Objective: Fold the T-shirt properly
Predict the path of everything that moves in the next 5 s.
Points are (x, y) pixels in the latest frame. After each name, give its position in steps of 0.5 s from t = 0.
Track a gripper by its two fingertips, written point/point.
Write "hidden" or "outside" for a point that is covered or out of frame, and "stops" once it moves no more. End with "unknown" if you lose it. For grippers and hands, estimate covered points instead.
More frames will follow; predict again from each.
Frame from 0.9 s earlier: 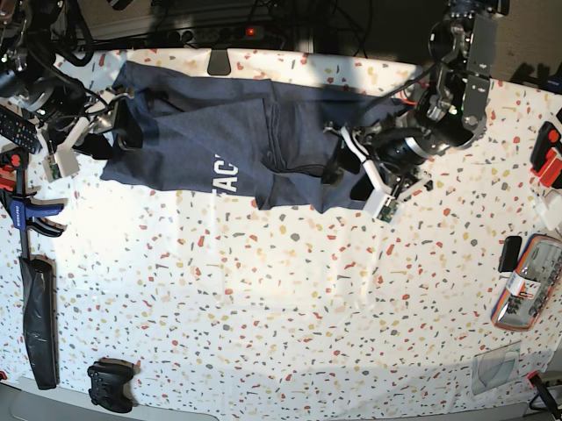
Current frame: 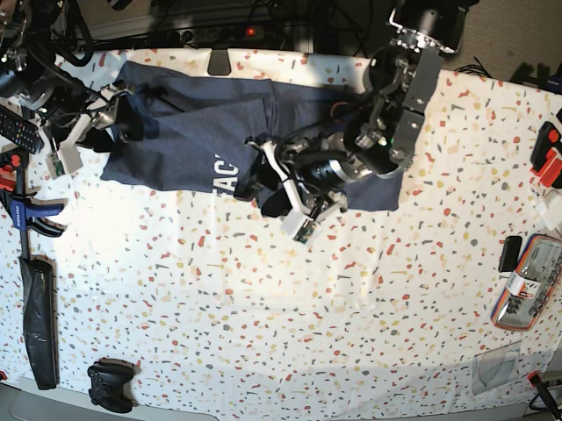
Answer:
navy T-shirt with white lettering: (255, 143) (255, 143) (256, 143) (260, 141) (260, 151) (303, 156) (331, 160) (342, 156) (345, 151) (345, 151) (341, 154)
robot's left gripper: (255, 204)/(233, 188) (359, 219)/(336, 207) (421, 181)/(399, 171) (420, 180)/(399, 171) (426, 157)/(404, 147) (424, 138)/(402, 127) (424, 138)/(402, 127) (422, 137)/(400, 126) (445, 150)/(423, 141) (407, 140)/(391, 132) (410, 134)/(388, 122)
robot's right gripper: (145, 144)/(120, 158) (106, 140)/(83, 147) (128, 137)/(109, 139) (146, 130)/(136, 132) (130, 154)/(128, 155) (233, 182)/(231, 184) (378, 177)/(376, 179) (429, 156)/(422, 164) (459, 167)/(438, 197) (314, 220)/(314, 220) (287, 207)/(287, 208)

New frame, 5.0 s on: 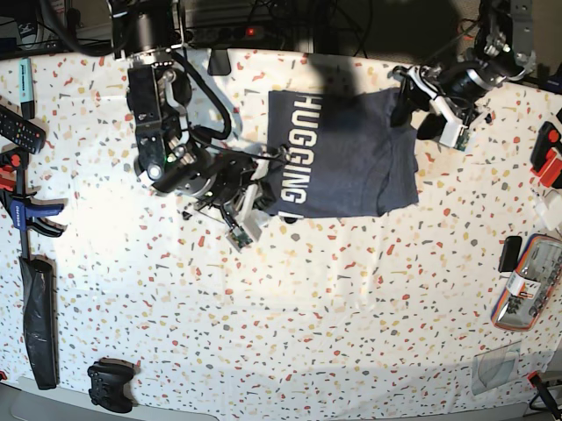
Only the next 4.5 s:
navy T-shirt with white lettering: (341, 154) (339, 156) (315, 171) (315, 181) stops
robot's left gripper: (410, 134)/(388, 122) (419, 174)/(397, 167) (355, 224)/(334, 214) (377, 267)/(360, 260) (441, 189)/(441, 189) (495, 80)/(495, 79) (477, 3)/(477, 3) outside outside outside
robot's right gripper: (287, 207)/(287, 208) (283, 155)/(283, 156) (295, 126)/(294, 126) (271, 145)/(271, 145) (195, 112)/(195, 112) (154, 29)/(154, 29) outside outside outside outside

